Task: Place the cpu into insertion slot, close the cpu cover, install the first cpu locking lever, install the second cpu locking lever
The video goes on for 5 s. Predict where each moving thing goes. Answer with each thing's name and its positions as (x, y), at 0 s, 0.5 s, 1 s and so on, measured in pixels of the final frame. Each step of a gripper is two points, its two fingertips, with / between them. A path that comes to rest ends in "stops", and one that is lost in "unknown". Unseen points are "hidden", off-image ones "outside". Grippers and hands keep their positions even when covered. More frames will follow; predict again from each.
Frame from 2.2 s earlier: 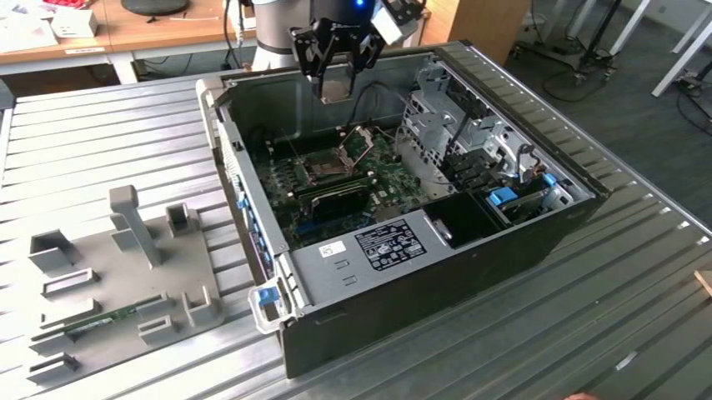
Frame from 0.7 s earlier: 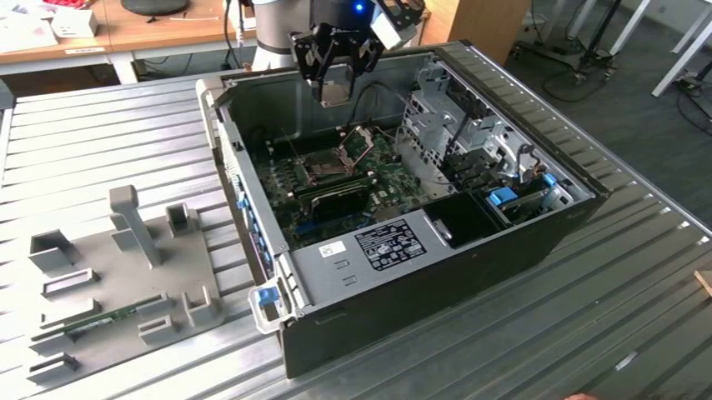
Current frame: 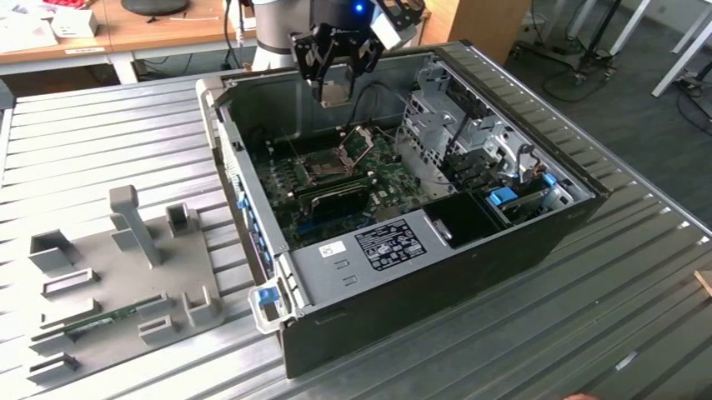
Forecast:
square silver CPU: (335, 96) (334, 98) (334, 101) (334, 105) (333, 110) (333, 113) (333, 116) stops
gripper: (345, 94)/(319, 99) (345, 96)/(319, 101) (344, 100)/(319, 105) (344, 105)/(319, 109) (344, 109)/(319, 114) (343, 113)/(319, 118) stops

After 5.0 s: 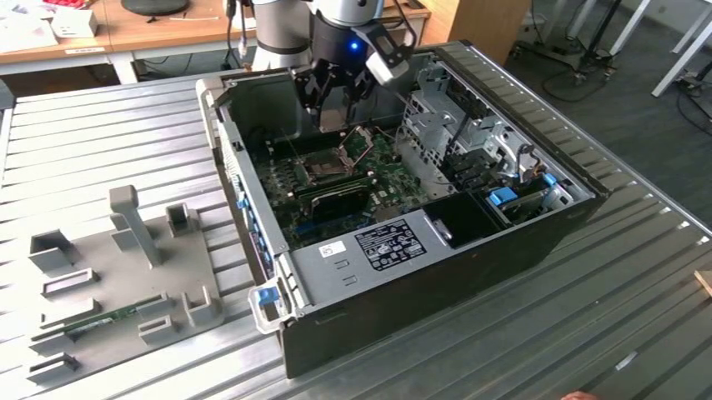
square silver CPU: (333, 120) (332, 122) (332, 124) (332, 126) (332, 127) (332, 130) (332, 133) stops
gripper: (343, 118)/(318, 123) (342, 121)/(318, 126) (342, 122)/(318, 127) (342, 123)/(318, 128) (342, 124)/(318, 130) (342, 127)/(318, 132) (342, 130)/(318, 135) stops

